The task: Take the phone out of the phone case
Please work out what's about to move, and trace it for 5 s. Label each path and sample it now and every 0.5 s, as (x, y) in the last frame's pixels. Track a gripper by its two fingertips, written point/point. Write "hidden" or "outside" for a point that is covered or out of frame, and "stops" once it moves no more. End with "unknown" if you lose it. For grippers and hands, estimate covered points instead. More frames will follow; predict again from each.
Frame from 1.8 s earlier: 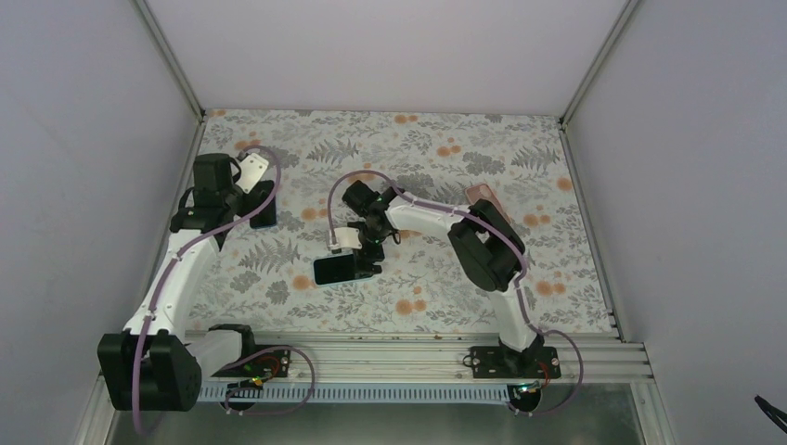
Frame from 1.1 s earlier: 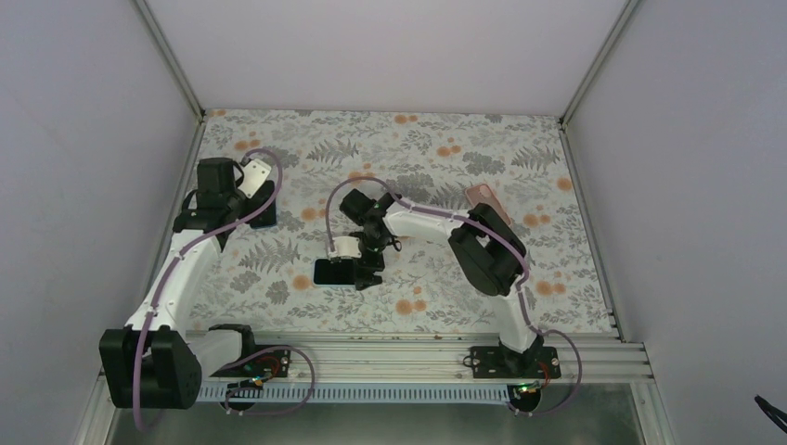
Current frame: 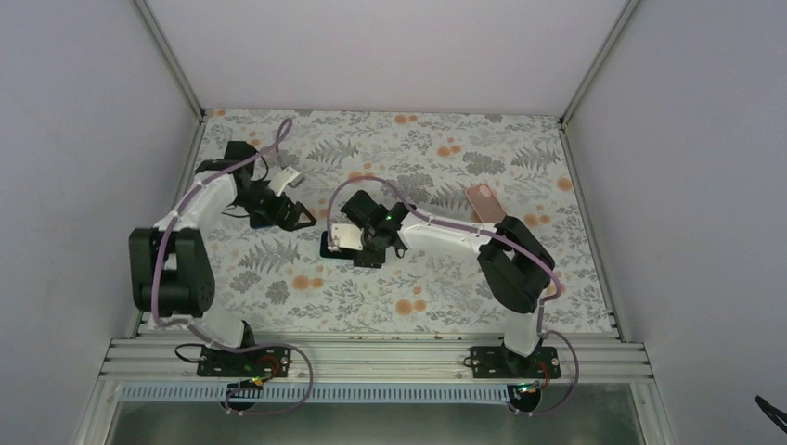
black smartphone: (350, 246) (338, 232) (327, 217) (329, 195) (344, 201) (346, 197) (343, 198) (346, 210) (354, 233) stops
light blue phone case: (350, 246) (338, 232) (327, 217) (329, 195) (344, 200) (346, 196) (343, 197) (346, 209) (354, 232) stops
robot's left gripper: (295, 208)/(314, 222) (316, 210)/(323, 215) (320, 211)/(320, 211) (324, 198)/(325, 201) (336, 200)/(336, 203) (339, 196)/(340, 199) (336, 196)/(337, 199) (337, 205)/(338, 208) (343, 230)/(343, 234) stops
robot's right gripper: (360, 261)/(361, 234) (344, 235)/(347, 205) (338, 231)/(342, 193) (402, 194)/(402, 163) (387, 200)/(383, 174) (381, 198)/(378, 176) (379, 196)/(376, 175) (380, 197)/(376, 172) (391, 198)/(388, 173) (399, 236)/(394, 211) (389, 228)/(384, 205)

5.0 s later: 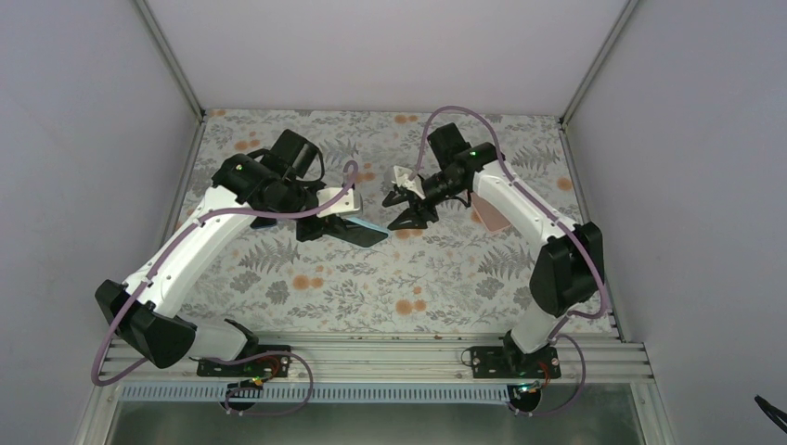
black smartphone: (355, 230) (355, 230) (355, 229) (353, 228) (352, 226) (345, 220) (344, 218) (347, 186) (404, 82) (388, 38) (390, 28)
light blue phone case: (355, 229) (355, 229) (355, 228) (353, 227) (352, 225) (345, 219) (344, 217) (347, 186) (404, 82) (388, 38) (391, 28)
robot's left gripper: (345, 227)/(345, 231) (345, 227)/(345, 231) (345, 227)/(345, 230) (345, 227)/(345, 230) (342, 225)/(342, 228) (337, 220)/(338, 224) (335, 215)/(335, 218) (325, 152)/(336, 189) (195, 19)/(257, 65) (334, 55)/(367, 91) (362, 44)/(396, 79)
robot's right gripper: (389, 228)/(384, 205) (390, 231)/(385, 209) (391, 234)/(385, 213) (390, 234)/(385, 213) (385, 230)/(381, 210) (374, 216)/(372, 194) (352, 219)/(345, 196) (350, 204)/(350, 202) (421, 84)/(422, 83) (397, 58)/(398, 57) (406, 44)/(407, 44)

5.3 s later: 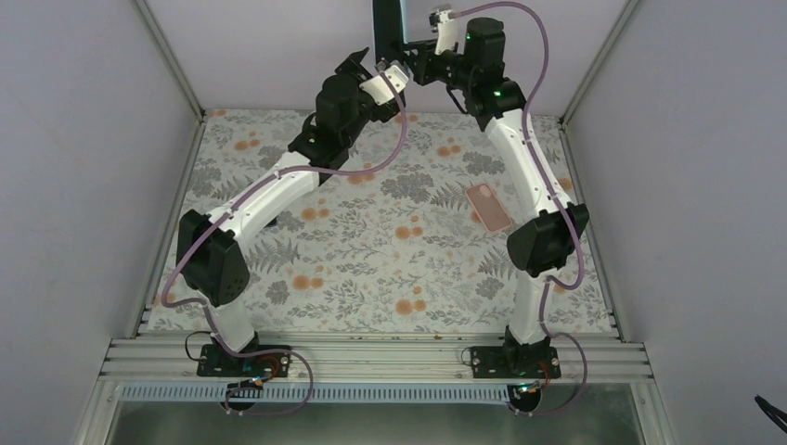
black smartphone: (389, 25) (385, 29) (383, 35) (390, 32) (398, 30) (401, 32) (412, 34) (409, 46) (388, 105) (360, 181) (355, 202)
light blue phone case: (390, 25) (386, 29) (384, 35) (391, 32) (400, 30) (402, 32) (413, 34) (411, 45) (420, 104) (431, 178) (429, 195)
robot's left gripper: (369, 50)/(402, 84) (369, 44)/(403, 76) (368, 47)/(403, 79) (366, 47)/(400, 76) (367, 52)/(397, 68) (363, 49)/(384, 59) (385, 52)/(389, 54) (383, 67)/(385, 68) (348, 81)/(350, 82) (331, 195)/(331, 197) (333, 212)/(333, 216)
robot's right gripper: (401, 48)/(403, 47) (396, 49)/(398, 48) (396, 55)/(397, 55) (396, 55)/(397, 54) (403, 54)/(405, 54) (397, 59)/(398, 58) (403, 66)/(405, 65) (405, 74)/(407, 73) (462, 113)/(463, 112) (445, 194)/(446, 194) (442, 210)/(443, 209)

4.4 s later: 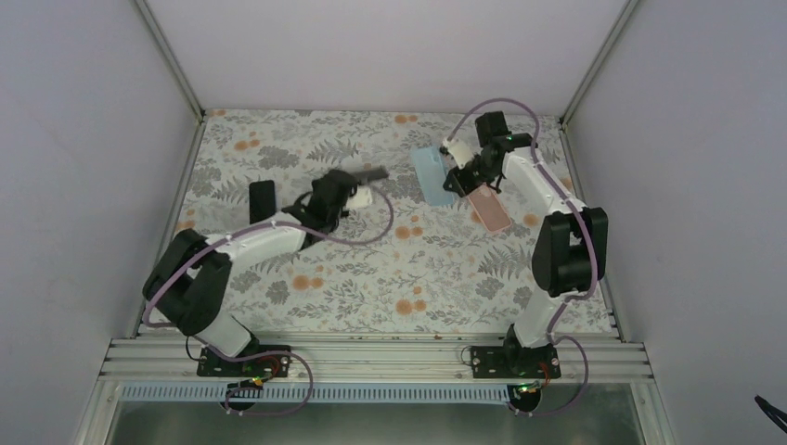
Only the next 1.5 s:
black smartphone: (360, 178) (356, 200) (355, 212) (356, 217)
light blue phone case: (432, 176) (429, 193) (427, 205) (427, 205)
robot's left gripper: (336, 180)/(336, 181) (333, 207)/(333, 210) (348, 214)/(343, 249) (279, 140)/(303, 177)
robot's right gripper: (446, 187)/(447, 186) (442, 210)/(443, 209) (438, 222)/(463, 210) (478, 192)/(514, 173)

